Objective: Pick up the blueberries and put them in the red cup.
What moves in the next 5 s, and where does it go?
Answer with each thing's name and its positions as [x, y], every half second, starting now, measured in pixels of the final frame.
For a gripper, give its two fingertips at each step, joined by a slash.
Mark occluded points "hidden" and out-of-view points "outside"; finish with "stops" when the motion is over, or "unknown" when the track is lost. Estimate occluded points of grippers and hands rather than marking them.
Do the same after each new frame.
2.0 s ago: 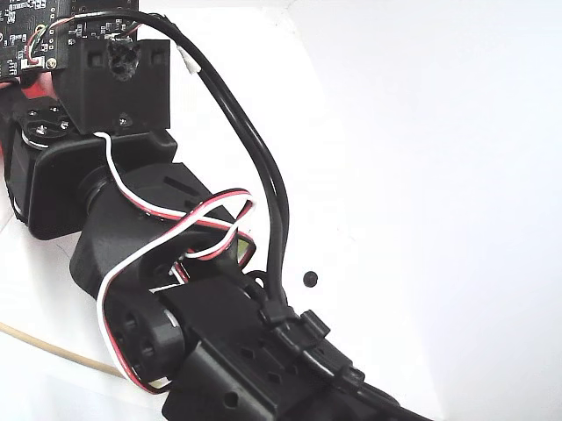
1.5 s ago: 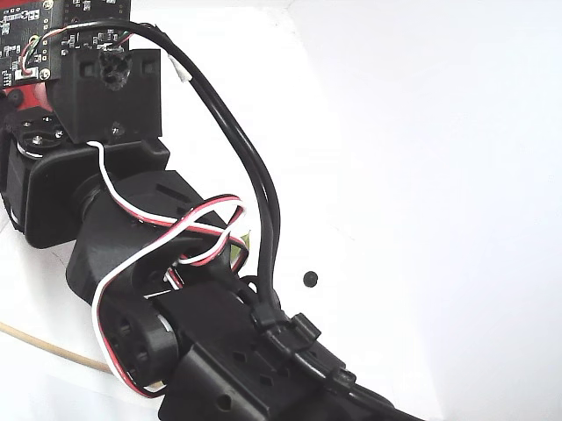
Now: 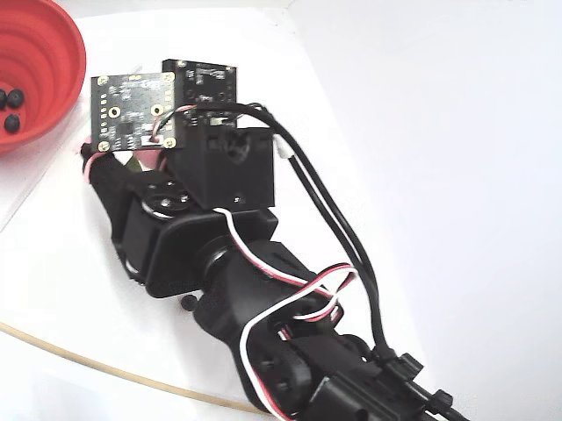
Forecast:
black gripper with pink tips: [79, 146]/[133, 143] [118, 176]/[171, 175] [135, 204]/[184, 205] [152, 230]/[200, 230] [163, 254]/[208, 253] [163, 276]/[204, 273] [164, 288]/[204, 286] [159, 299]/[200, 295] [156, 303]/[198, 299] [158, 305]/[196, 302] [161, 303]/[194, 301]

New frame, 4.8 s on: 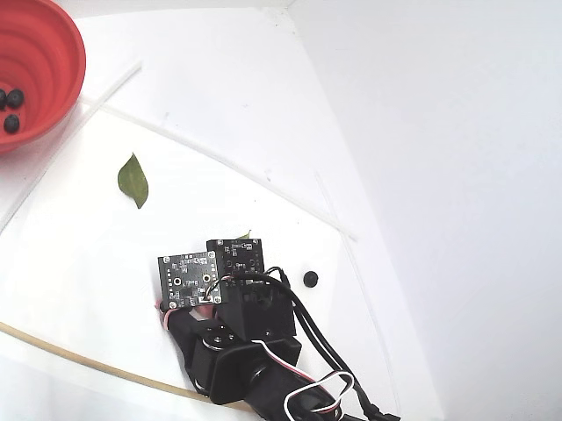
blueberry: hidden hidden [185, 292] [185, 274] [175, 253] [156, 226] [138, 193] [129, 144] [107, 106] [63, 102] [44, 92]
black gripper with pink tips: [161, 303]/[194, 302] [162, 303]/[194, 301] [159, 290]/[191, 288] [157, 272]/[191, 269] [144, 250]/[181, 248] [124, 222]/[162, 220] [103, 188]/[144, 185] [91, 140]/[135, 137] [69, 104]/[114, 101] [27, 102]/[70, 97] [4, 93]/[42, 87]

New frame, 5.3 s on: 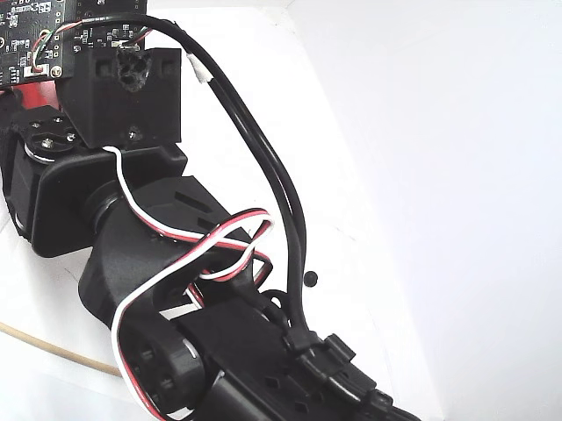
black gripper with pink tips: [0, 91]/[28, 85] [0, 98]/[63, 98] [57, 116]/[114, 115] [98, 153]/[151, 153] [138, 190]/[187, 192] [169, 218]/[215, 221] [194, 240]/[237, 243] [219, 262]/[258, 266] [238, 272]/[275, 276] [219, 287]/[256, 291] [214, 282]/[252, 286]

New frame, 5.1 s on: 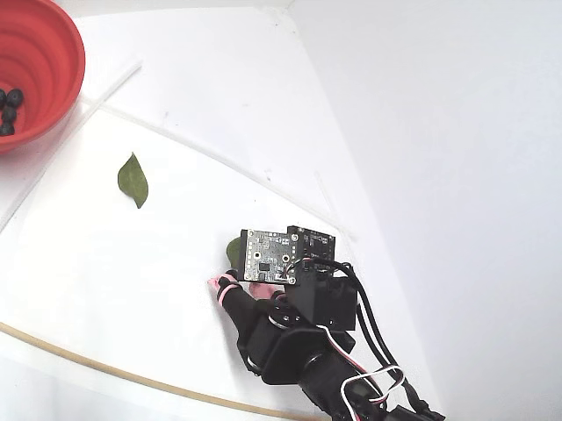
blueberry: [232, 277] [232, 277] [232, 277] [232, 277] [232, 277] [233, 277] [236, 273] [238, 267] [233, 257] [225, 234] [211, 206]
black gripper with pink tips: [213, 282]/[251, 285] [210, 281]/[248, 284] [209, 275]/[246, 278] [209, 269]/[246, 274] [209, 268]/[244, 272] [210, 269]/[242, 273] [212, 266]/[243, 270] [213, 260]/[244, 263] [207, 250]/[239, 252] [198, 229]/[232, 230] [181, 201]/[217, 202]

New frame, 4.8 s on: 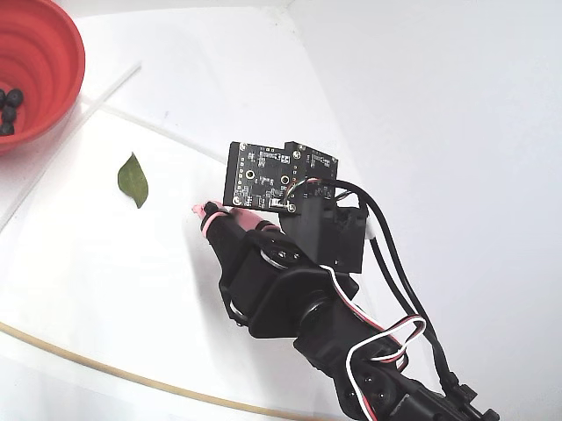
blueberry: [227, 214] [186, 194] [146, 178] [119, 156] [93, 127] [65, 105] [37, 103] hidden [5, 83] stops
black gripper with pink tips: [198, 209]/[233, 210] [155, 191]/[193, 191] [113, 174]/[153, 174] [83, 151]/[127, 151] [55, 124]/[101, 122] [25, 103]/[72, 100] [4, 100]/[44, 96] [0, 94]/[31, 91] [0, 109]/[49, 103] [38, 132]/[95, 128] [76, 146]/[131, 145]

